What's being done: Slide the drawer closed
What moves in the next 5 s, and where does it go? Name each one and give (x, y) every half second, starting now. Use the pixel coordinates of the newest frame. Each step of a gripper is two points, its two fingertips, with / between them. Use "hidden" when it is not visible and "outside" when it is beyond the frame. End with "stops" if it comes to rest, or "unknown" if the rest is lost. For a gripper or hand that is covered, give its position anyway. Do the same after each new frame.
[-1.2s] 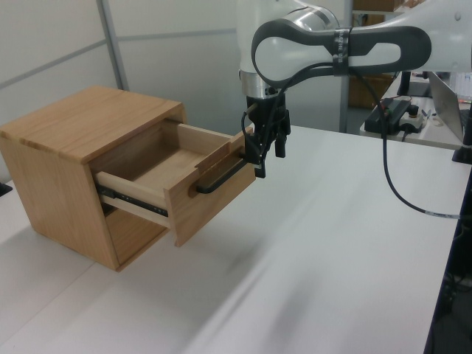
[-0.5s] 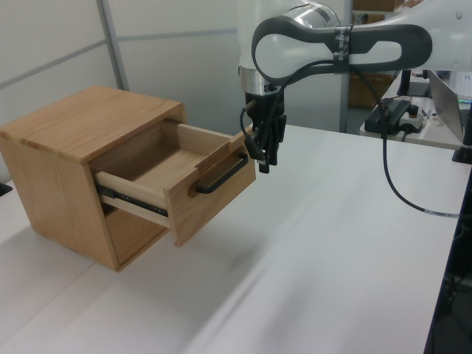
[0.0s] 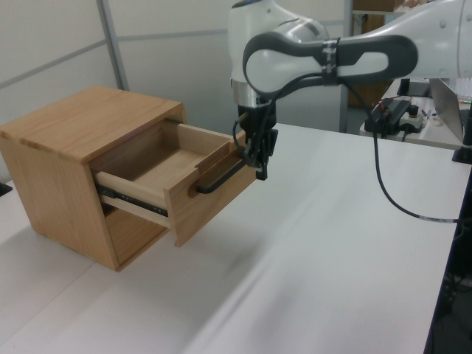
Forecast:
wooden drawer with black handle: (177, 174) (175, 173) (156, 167) (135, 160) (123, 155) (117, 153) stops
gripper: (262, 178)/(262, 178) (244, 187)/(243, 187) (219, 179)/(219, 179) (183, 175)/(183, 175) (160, 162)/(160, 162) (157, 164)/(157, 165) (191, 185)/(191, 186) (237, 166)/(237, 166) (272, 153)/(265, 159) (280, 146)/(261, 162) (281, 141)/(261, 161)

